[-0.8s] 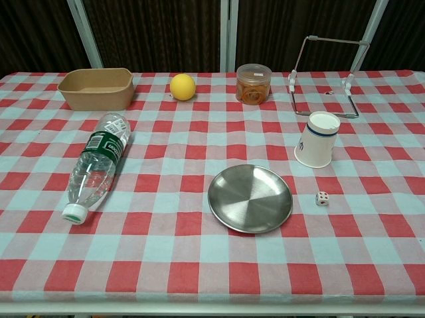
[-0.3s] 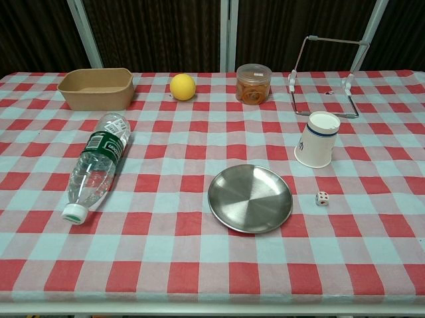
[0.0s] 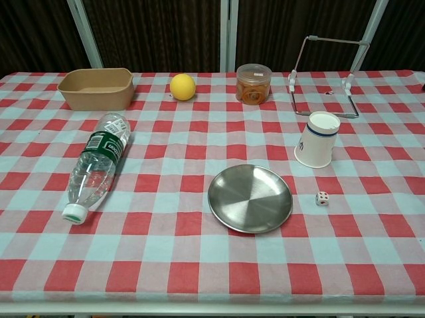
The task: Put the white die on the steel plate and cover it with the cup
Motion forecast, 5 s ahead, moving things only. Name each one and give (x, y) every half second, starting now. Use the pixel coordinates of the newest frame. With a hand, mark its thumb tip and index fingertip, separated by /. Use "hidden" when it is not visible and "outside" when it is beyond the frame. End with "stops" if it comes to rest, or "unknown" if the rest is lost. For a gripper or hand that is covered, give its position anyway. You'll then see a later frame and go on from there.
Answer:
white die: (322, 198) (322, 198) (322, 198) (316, 188) (283, 187) (243, 195) (243, 195) (243, 195) (243, 195) (243, 195) hidden
white paper cup with blue stripe: (317, 140) (317, 140) (317, 140) (317, 140) (317, 140) (317, 140) (317, 140) (317, 140) (309, 137) (284, 140) (247, 177)
silver and black robot hand: outside (332, 198)/(317, 185) (329, 200)/(314, 188) (321, 194)/(307, 183) (288, 192)/(267, 176) (262, 178)/(231, 145) (314, 125)/(291, 75) (335, 132)/(322, 102) (320, 136)/(306, 108) (296, 138)/(277, 113) (259, 177)/(235, 151)

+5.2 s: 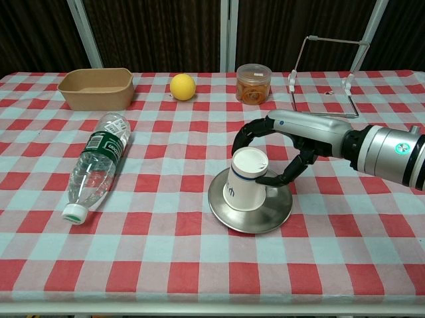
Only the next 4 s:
white paper cup with blue stripe: (246, 180) (244, 187) (244, 189) (242, 195) (238, 197) (238, 196) (251, 159) (291, 125) (295, 135)
round steel plate: (250, 199) (250, 199) (248, 208) (246, 210) (244, 201) (243, 201) (243, 197) stops
silver and black robot hand: (256, 180)/(234, 155) (256, 187)/(231, 162) (256, 189)/(230, 165) (253, 195)/(227, 170) (250, 198)/(222, 172) (251, 197)/(224, 172) (262, 159)/(240, 133) (304, 119)/(288, 92) (327, 111)/(312, 76)

